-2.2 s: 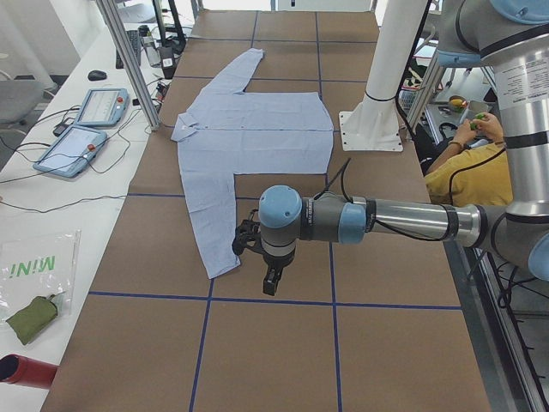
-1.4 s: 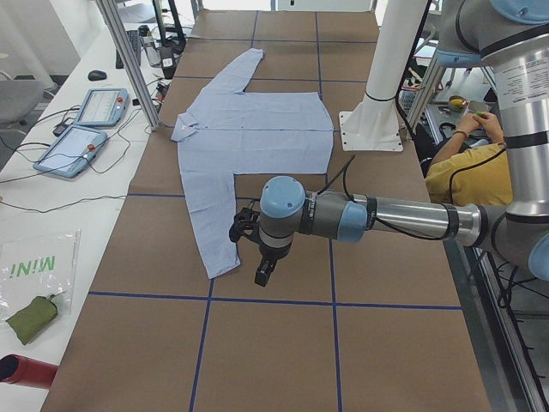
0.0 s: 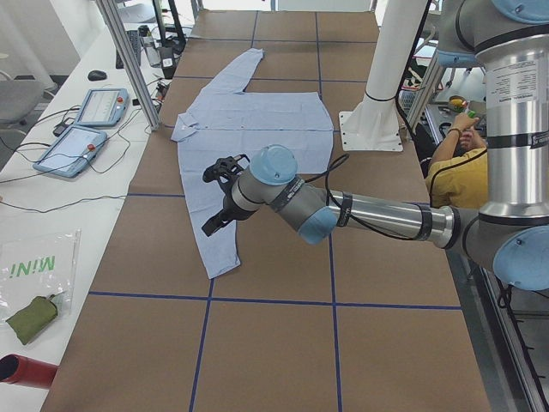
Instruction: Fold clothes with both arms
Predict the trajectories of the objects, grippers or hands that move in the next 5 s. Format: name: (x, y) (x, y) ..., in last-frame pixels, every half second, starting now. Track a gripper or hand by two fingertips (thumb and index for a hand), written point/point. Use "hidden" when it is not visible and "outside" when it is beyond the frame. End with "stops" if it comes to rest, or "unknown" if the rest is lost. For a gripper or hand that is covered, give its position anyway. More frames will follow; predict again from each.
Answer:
person's right hand: (470, 130)/(461, 136) (468, 136)/(460, 141) (466, 142)/(458, 146) (464, 146)/(456, 149) stops
robot's right gripper: (263, 2)/outside (257, 24)/(259, 19) (257, 42)/(260, 37) (259, 49)/(262, 44) (260, 52)/(263, 47) (261, 54)/(263, 49) (261, 53)/(262, 52) (257, 47)/(257, 47) (238, 44)/(239, 44) (213, 61)/(213, 61) (210, 80)/(210, 80)

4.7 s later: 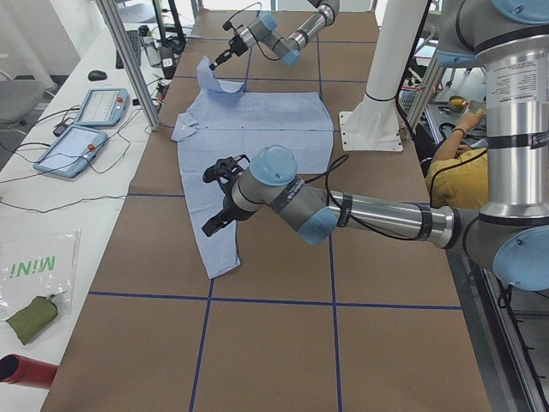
robot's left gripper: (209, 232)/(234, 215) (209, 233)/(234, 216) (210, 236)/(235, 219) (210, 237)/(235, 219) (210, 238)/(234, 221) (206, 237)/(231, 220) (208, 247)/(230, 227) (214, 261)/(230, 238) (220, 262)/(229, 239) (223, 269)/(228, 246) (225, 270)/(230, 249)
robot's right gripper: (210, 69)/(210, 69) (210, 89)/(210, 89) (223, 118)/(223, 118) (235, 129)/(235, 129) (229, 126)/(233, 115) (213, 99)/(218, 87) (221, 58)/(223, 47) (244, 21)/(242, 12) (256, 10)/(252, 2) stops

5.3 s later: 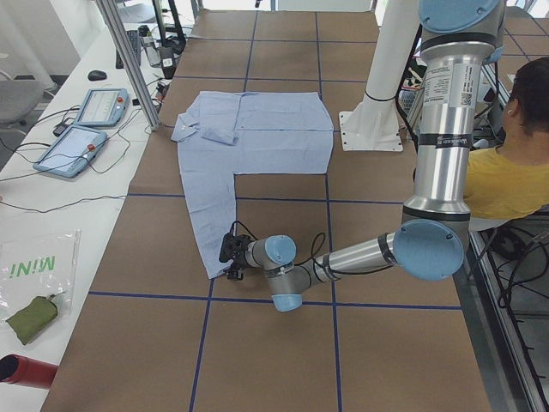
light blue long-sleeved shirt: (241, 152) (241, 152) (242, 151) (243, 148) (246, 144) (248, 140) (250, 137) (253, 134) stops
person's left hand: outside outside outside outside outside (471, 139)/(465, 133) (459, 140)/(454, 135) (447, 141)/(443, 136) stops
robot's left gripper: (226, 270)/(231, 249) (228, 269)/(233, 250) (230, 256)/(231, 253) (230, 229)/(230, 229) (218, 173)/(219, 173) (235, 117)/(235, 117) (240, 84)/(240, 84) (242, 82)/(242, 82) (244, 85)/(244, 85) (255, 92)/(259, 83) (260, 101)/(270, 85)

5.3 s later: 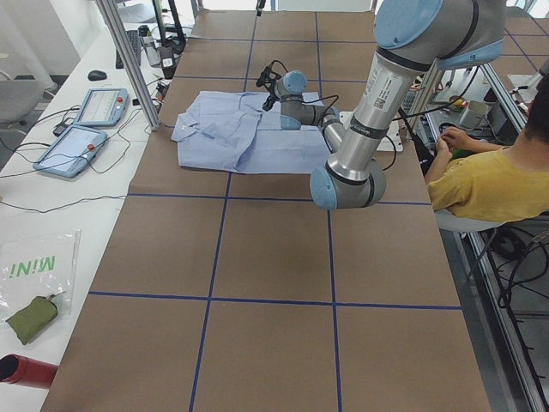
person's right hand: (448, 130)/(441, 136) (450, 132)/(442, 130) (451, 133)/(443, 125) (450, 133)/(441, 125) (448, 133)/(439, 126) (446, 133)/(437, 126) (445, 133)/(435, 127) (444, 133)/(434, 127) (444, 133)/(435, 130) (444, 133)/(437, 134) (445, 134)/(438, 137)
robot's left gripper: (265, 105)/(275, 89) (273, 125)/(283, 108) (286, 156)/(292, 137) (305, 173)/(309, 156) (317, 176)/(319, 162) (322, 174)/(322, 165) (322, 173)/(323, 165) (322, 175)/(322, 167) (322, 175)/(323, 168) (322, 171)/(322, 169) (322, 168)/(322, 167)
robot's right gripper: (258, 17)/(257, 11) (275, 42)/(275, 36) (295, 66)/(297, 59) (306, 75)/(307, 68) (308, 76)/(308, 69) (309, 77)/(309, 70) stops

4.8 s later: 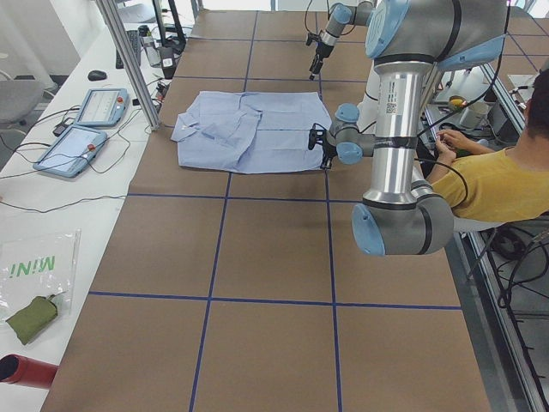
light blue long-sleeved shirt: (254, 133) (254, 133) (254, 133) (254, 133) (254, 133) (254, 133) (255, 131) (258, 122) (266, 124) (274, 129) (270, 131)
person's right hand: (444, 133)/(437, 136) (447, 137)/(440, 140) (445, 137)/(437, 141) (448, 134)/(441, 139) (453, 132)/(446, 136) (453, 133)/(445, 138) (449, 136)/(441, 142) (448, 138)/(440, 142) (445, 143)/(437, 146) (441, 149)/(434, 152) (443, 150)/(435, 153)
robot's left gripper: (322, 168)/(322, 168) (322, 166)/(322, 166) (321, 164)/(321, 164) (320, 164)/(320, 164) (320, 164)/(320, 164) (320, 164)/(320, 164) (321, 162)/(321, 162) (330, 131)/(330, 131) (345, 101)/(345, 101) (312, 115)/(312, 115) (271, 117)/(271, 117)
robot's right gripper: (310, 80)/(310, 72) (311, 82)/(312, 75) (312, 87)/(314, 82) (312, 93)/(313, 89) (313, 95)/(314, 92) (314, 96)/(315, 94) (315, 95)/(315, 95) (320, 78)/(320, 78) (325, 47)/(325, 47) (306, 50)/(306, 50) (272, 45)/(272, 45)

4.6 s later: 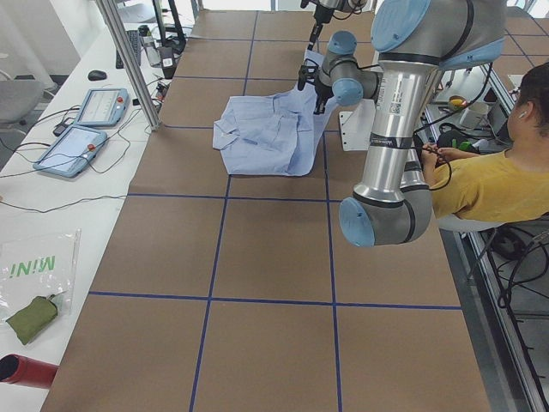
light blue long-sleeved shirt: (274, 130) (269, 131) (263, 132) (258, 134) stops
person's left hand: (435, 151)/(428, 145) (437, 152)/(432, 147) (440, 154)/(437, 149) stops
robot's left gripper: (307, 116)/(307, 116) (267, 118)/(267, 118) (241, 136)/(241, 136) (233, 156)/(233, 156) (228, 164)/(228, 164) (225, 162)/(226, 161) (231, 161)/(239, 151) (254, 176)/(264, 159) (274, 179)/(280, 161) (286, 175)/(290, 162) (292, 165)/(292, 165)
robot's right gripper: (303, 50)/(303, 50) (267, 47)/(267, 47) (240, 69)/(240, 69) (229, 83)/(229, 83) (226, 87)/(226, 86) (224, 87)/(225, 86) (229, 87)/(233, 80) (234, 83)/(238, 74) stops

